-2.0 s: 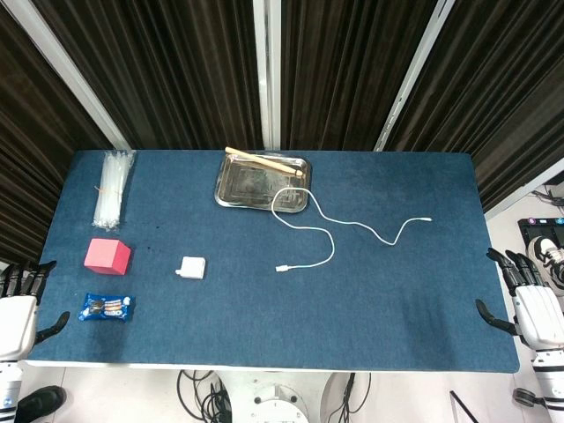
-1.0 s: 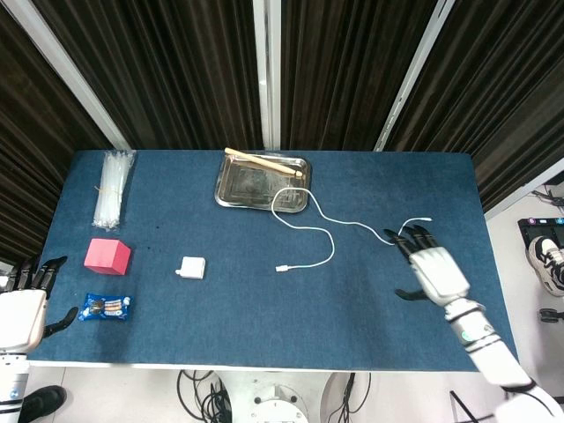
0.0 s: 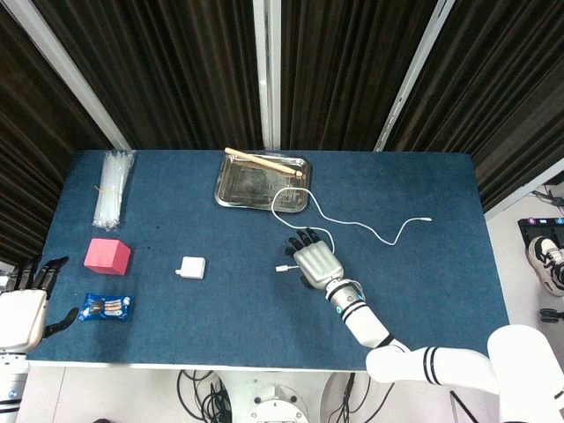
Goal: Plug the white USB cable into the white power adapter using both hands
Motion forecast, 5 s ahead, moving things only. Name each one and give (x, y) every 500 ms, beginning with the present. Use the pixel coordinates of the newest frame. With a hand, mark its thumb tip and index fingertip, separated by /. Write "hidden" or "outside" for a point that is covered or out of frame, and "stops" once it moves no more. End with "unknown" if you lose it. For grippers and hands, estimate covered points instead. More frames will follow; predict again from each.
white USB cable: (333, 226) (334, 228) (335, 229) (335, 229) (335, 229) (335, 229) (336, 227) (338, 223) (340, 220) stops
left robot hand: (78, 308)/(68, 258) (77, 308)/(67, 258) (78, 309)/(68, 259) (79, 309)/(70, 259) (79, 309)/(70, 259) (83, 306)/(74, 255) (91, 300)/(87, 249) (128, 290)/(136, 240) (178, 284)/(198, 239) (206, 286)/(228, 243) (195, 286)/(216, 246)
right robot hand: (301, 277)/(286, 252) (302, 290)/(288, 269) (307, 294)/(295, 278) (309, 293)/(298, 280) (307, 294)/(296, 282) (307, 290)/(298, 279) (307, 282)/(300, 271) (314, 266)/(308, 254) (324, 249)/(318, 236) (332, 243)/(325, 230) (336, 243)/(330, 231)

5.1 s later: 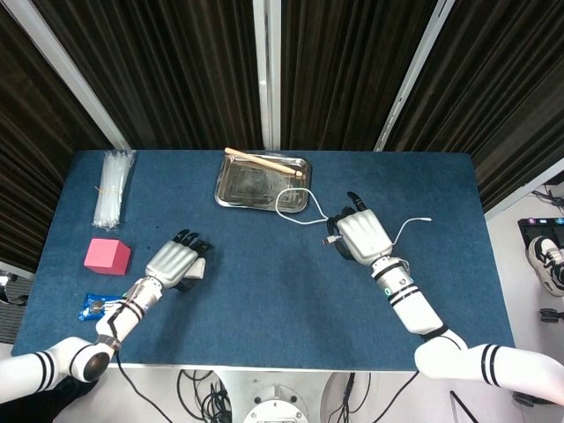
white USB cable: (343, 219) (342, 219) (341, 220) (337, 221) (332, 221) stops
white power adapter: (192, 268) (192, 268) (195, 266) (210, 256) (228, 247) (237, 245) (242, 244) (246, 246) stops
left robot hand: (191, 286)/(211, 247) (186, 282)/(202, 252) (190, 280)/(203, 251) (204, 270)/(213, 240) (222, 262)/(230, 231) (231, 261)/(240, 229) (236, 260)/(245, 228) (241, 262)/(249, 229) stops
right robot hand: (337, 243)/(330, 231) (335, 245)/(329, 233) (333, 247)/(328, 235) (313, 250)/(309, 238) (288, 250)/(283, 238) (277, 249)/(271, 236) (273, 248)/(267, 236) (271, 248)/(265, 235) stops

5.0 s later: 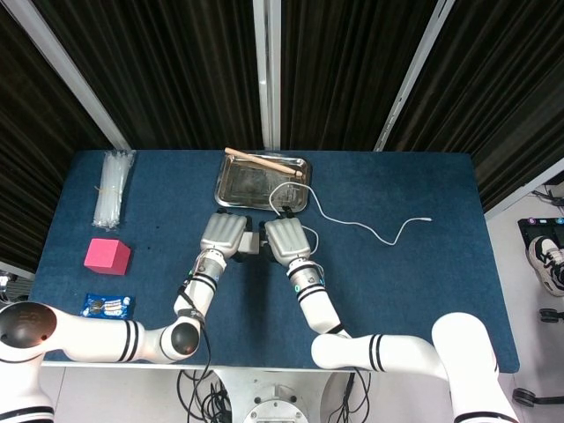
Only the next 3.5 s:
white power adapter: (247, 242) (247, 242) (246, 241) (247, 241) (247, 241) (244, 245) (236, 254) (229, 263)
left robot hand: (242, 258)/(249, 226) (242, 258)/(248, 225) (241, 256)/(247, 224) (241, 258)/(248, 225) (241, 258)/(249, 226) (219, 259)/(224, 224) (163, 262)/(162, 221) (106, 264)/(99, 218)
right robot hand: (267, 248)/(263, 236) (271, 249)/(266, 236) (274, 249)/(269, 235) (273, 249)/(267, 235) (273, 250)/(266, 231) (304, 254)/(296, 225) (373, 259)/(372, 226) (443, 263)/(448, 227)

